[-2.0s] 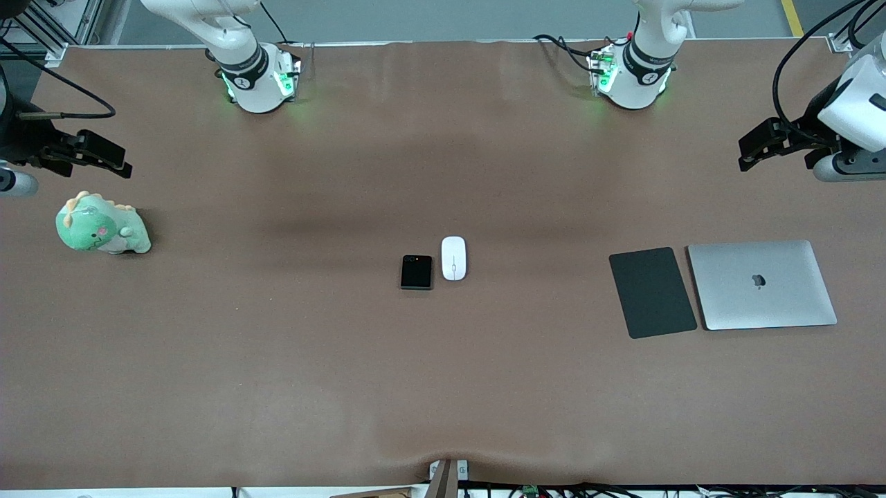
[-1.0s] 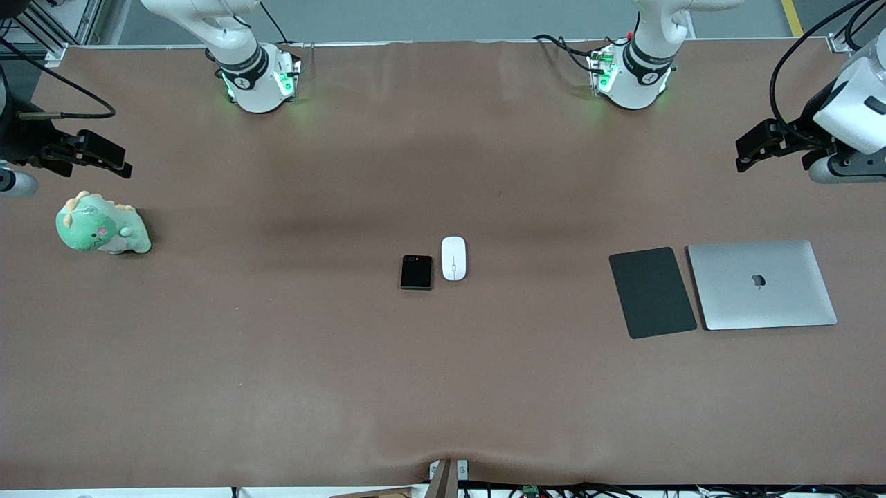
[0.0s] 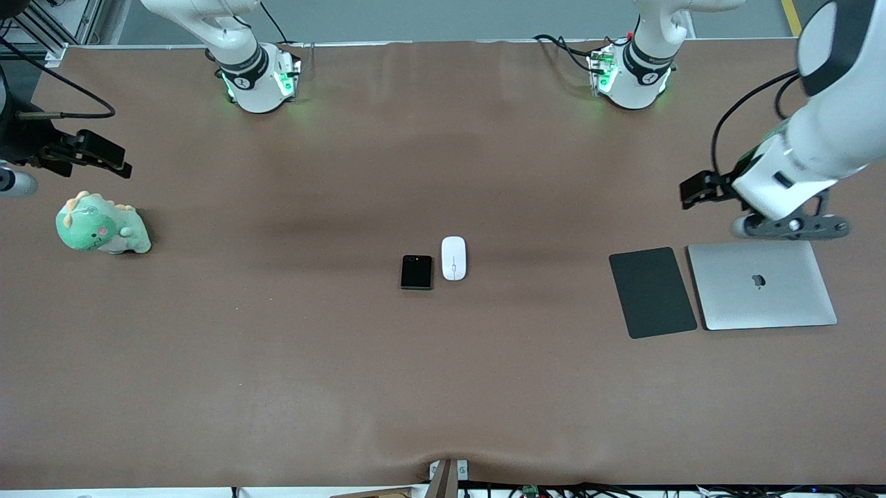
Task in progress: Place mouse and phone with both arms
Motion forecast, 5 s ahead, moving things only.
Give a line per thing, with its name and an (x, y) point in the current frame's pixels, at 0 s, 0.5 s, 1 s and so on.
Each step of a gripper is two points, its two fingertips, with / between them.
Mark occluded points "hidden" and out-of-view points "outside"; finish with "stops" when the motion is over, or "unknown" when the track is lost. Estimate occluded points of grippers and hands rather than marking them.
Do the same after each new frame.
robot's left gripper: (682, 207)/(737, 208) (593, 238)/(641, 238) (506, 250)/(548, 248) (459, 252)/(497, 249) (445, 257)/(478, 255) (438, 261)/(468, 259) (438, 263)/(466, 262) (440, 263)/(462, 262) (448, 275)/(471, 274) (501, 294)/(526, 294) (573, 302)/(599, 303)
robot's right gripper: (74, 172)/(128, 173) (74, 172)/(128, 173) (74, 172)/(128, 173) (86, 195)/(138, 197) (179, 242)/(224, 252) (231, 269)/(273, 278) (274, 273)/(318, 268) (283, 284)/(325, 281) (318, 301)/(358, 301) (367, 311)/(405, 313) (399, 295)/(436, 295)

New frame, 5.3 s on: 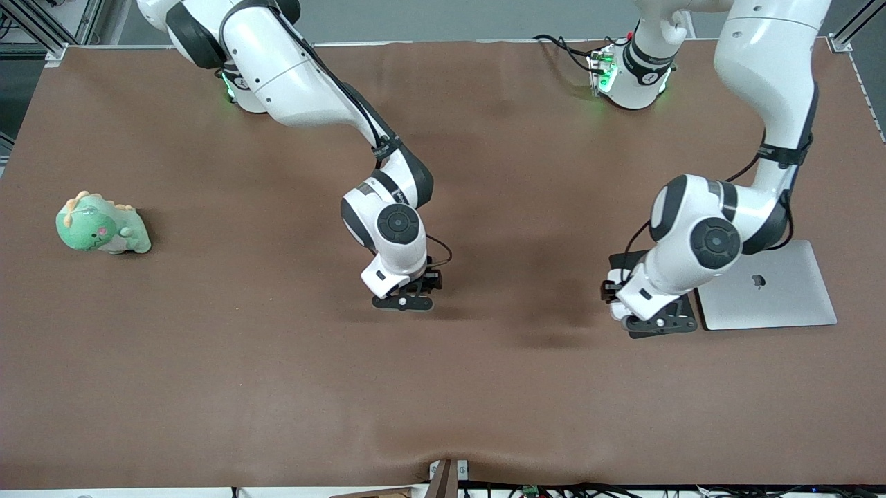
white computer mouse: (620, 295) (646, 292) (652, 294) stops
small black phone: (417, 273) (417, 273) (417, 273) (417, 273) (417, 273) (405, 275) (348, 288) (292, 300) (246, 291) (206, 271) (178, 256)
robot's left gripper: (606, 301)/(631, 302) (638, 300)/(662, 298) (642, 301)/(665, 299) (639, 303)/(661, 300) (641, 304)/(663, 301) (640, 303)/(661, 300) (640, 303)/(662, 300) (641, 304)/(663, 302) (638, 305)/(666, 302) (643, 308)/(680, 304) (689, 297)/(735, 295)
robot's right gripper: (392, 288)/(428, 290) (386, 284)/(422, 288) (391, 281)/(426, 285) (396, 282)/(431, 285) (397, 280)/(432, 283) (401, 280)/(435, 283) (398, 290)/(428, 293) (286, 317)/(320, 326) (206, 289)/(241, 297) (167, 269)/(199, 274) (159, 265)/(189, 267)

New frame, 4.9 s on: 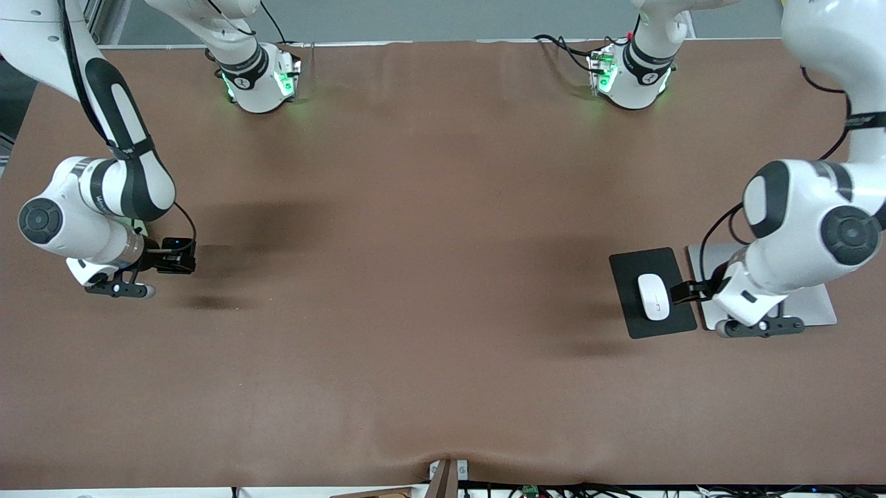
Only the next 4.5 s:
robot's left gripper: (674, 303)/(717, 300) (740, 260)/(794, 259) (760, 201)/(819, 200) (746, 175)/(807, 171) (747, 176)/(807, 171) (747, 177)/(807, 172) (747, 173)/(806, 168) (750, 172)/(809, 167) stops
robot's right gripper: (161, 265)/(191, 268) (161, 266)/(189, 268) (168, 269)/(198, 271) (162, 275)/(196, 277) (148, 268)/(189, 268) (125, 225)/(171, 226) (83, 182)/(134, 182) (76, 178)/(128, 179) stops

